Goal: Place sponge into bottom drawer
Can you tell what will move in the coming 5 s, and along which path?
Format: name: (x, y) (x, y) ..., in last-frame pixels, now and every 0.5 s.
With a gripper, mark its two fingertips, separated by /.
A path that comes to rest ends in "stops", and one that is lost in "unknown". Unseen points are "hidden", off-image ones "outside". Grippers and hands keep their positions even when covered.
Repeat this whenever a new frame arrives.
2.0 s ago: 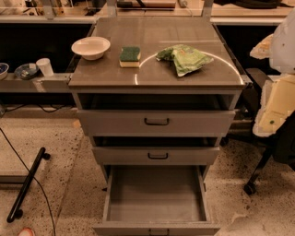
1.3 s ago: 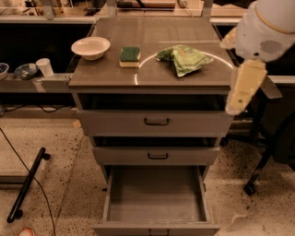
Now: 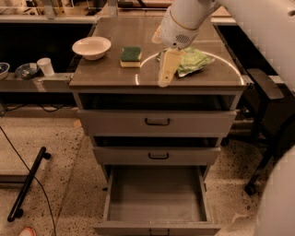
green and yellow sponge: (130, 57) (130, 57) (130, 56) (130, 56) (130, 55) (127, 56) (123, 53) (131, 68) (136, 77) (138, 83) (140, 89)
robot gripper: (153, 41)/(163, 85) (140, 40)/(148, 76) (134, 43)/(140, 70) (132, 47)/(136, 66) (131, 51)/(132, 61) (128, 53)/(129, 61) (125, 50)/(128, 59) (136, 64)/(140, 75) (141, 73)/(147, 85) (143, 80)/(149, 91) (146, 86)/(152, 96)

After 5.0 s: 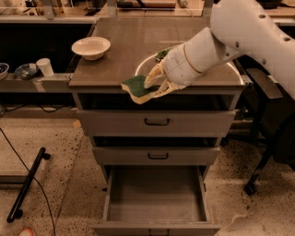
green and yellow sponge: (140, 89) (155, 109) (177, 145) (181, 150) (184, 155) (183, 169) (186, 172) (184, 173) (181, 178) (179, 185) (177, 188)
robot gripper: (146, 86)/(152, 96) (162, 107)/(166, 117) (187, 145)/(190, 155) (189, 151)/(192, 161) (192, 156)/(194, 166) (189, 170)/(190, 179) (192, 173)/(192, 182) (188, 175)/(189, 183) (185, 179)/(186, 188) (182, 186)/(182, 194) (179, 189)/(180, 197)

